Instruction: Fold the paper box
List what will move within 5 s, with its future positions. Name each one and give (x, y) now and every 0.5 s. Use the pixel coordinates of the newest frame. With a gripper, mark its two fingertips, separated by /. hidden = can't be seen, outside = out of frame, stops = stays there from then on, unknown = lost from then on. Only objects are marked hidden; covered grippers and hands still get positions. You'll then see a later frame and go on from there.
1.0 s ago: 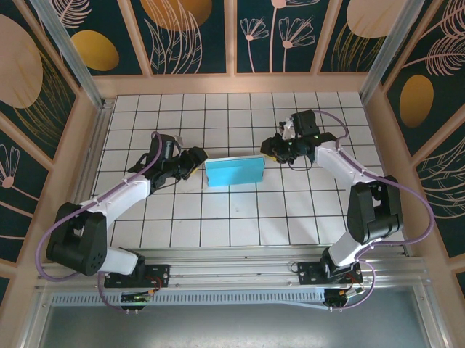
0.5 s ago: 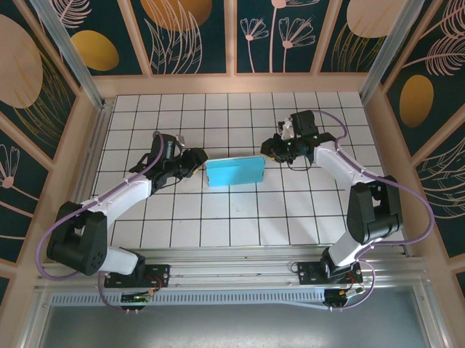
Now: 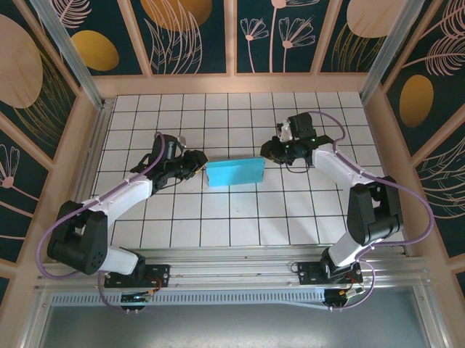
blue paper box: (235, 172) (235, 172) (235, 172) (236, 172) (236, 171) (236, 180) (235, 196) (233, 188) (230, 167) (226, 152) (221, 137)
robot's left gripper: (203, 164)/(207, 160) (204, 164)/(208, 161) (204, 164)/(208, 160) (204, 164)/(208, 161) (205, 165)/(208, 162) (206, 169)/(211, 166) (195, 199)/(207, 192) (206, 199)/(216, 195) (206, 168)/(213, 164) (192, 118)/(197, 114) (190, 122)/(201, 114)
robot's right gripper: (261, 154)/(264, 156) (259, 154)/(265, 156) (262, 153)/(270, 155) (261, 157)/(265, 160) (262, 158)/(266, 160) (263, 163)/(266, 164) (268, 194)/(277, 198) (259, 200)/(264, 203) (254, 172)/(257, 174) (237, 117)/(240, 120) (240, 116)/(248, 122)

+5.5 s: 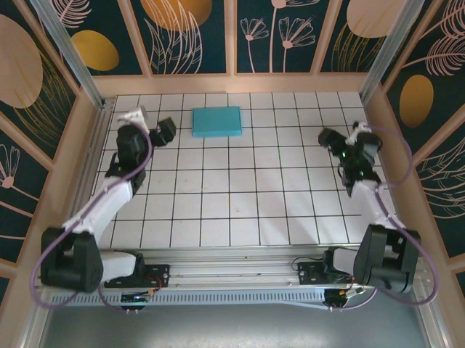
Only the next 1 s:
robot's left gripper: (147, 125)/(168, 119) (121, 170)/(148, 163) (121, 165)/(147, 160)
robot's right gripper: (324, 131)/(341, 140) (324, 158)/(346, 165) (312, 159)/(336, 162)

